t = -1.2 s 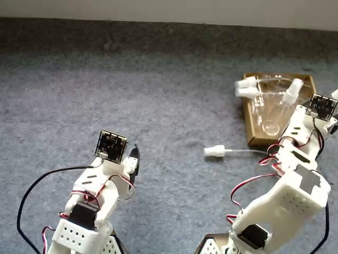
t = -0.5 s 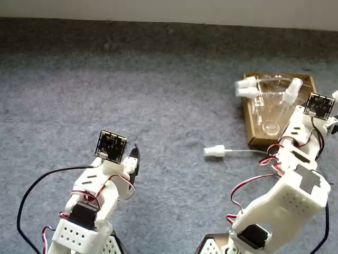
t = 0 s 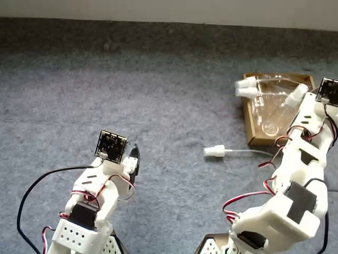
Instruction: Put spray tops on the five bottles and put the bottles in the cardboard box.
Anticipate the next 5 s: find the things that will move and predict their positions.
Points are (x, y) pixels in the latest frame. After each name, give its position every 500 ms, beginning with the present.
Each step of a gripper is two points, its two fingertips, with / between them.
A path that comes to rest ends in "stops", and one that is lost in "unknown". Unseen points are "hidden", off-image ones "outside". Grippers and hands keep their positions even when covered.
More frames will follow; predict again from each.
left gripper: (128, 142)/(136, 144) (128, 142)/(136, 144) (128, 142)/(136, 143) (119, 141)/(127, 142) (105, 137)/(112, 137) (82, 134)/(91, 133) (85, 137)/(93, 136) (95, 151)/(103, 151) (97, 169)/(104, 170) (97, 180)/(105, 181) (98, 186)/(105, 187)
right gripper: (309, 108)/(334, 119) (324, 94)/(336, 107) (337, 80)/(337, 96) (312, 91)/(329, 101) (284, 108)/(313, 113) (262, 128)/(276, 130) (243, 144)/(247, 144) (229, 151)/(233, 151) (221, 159)/(225, 158) (219, 168)/(222, 167) (218, 178)/(221, 177)

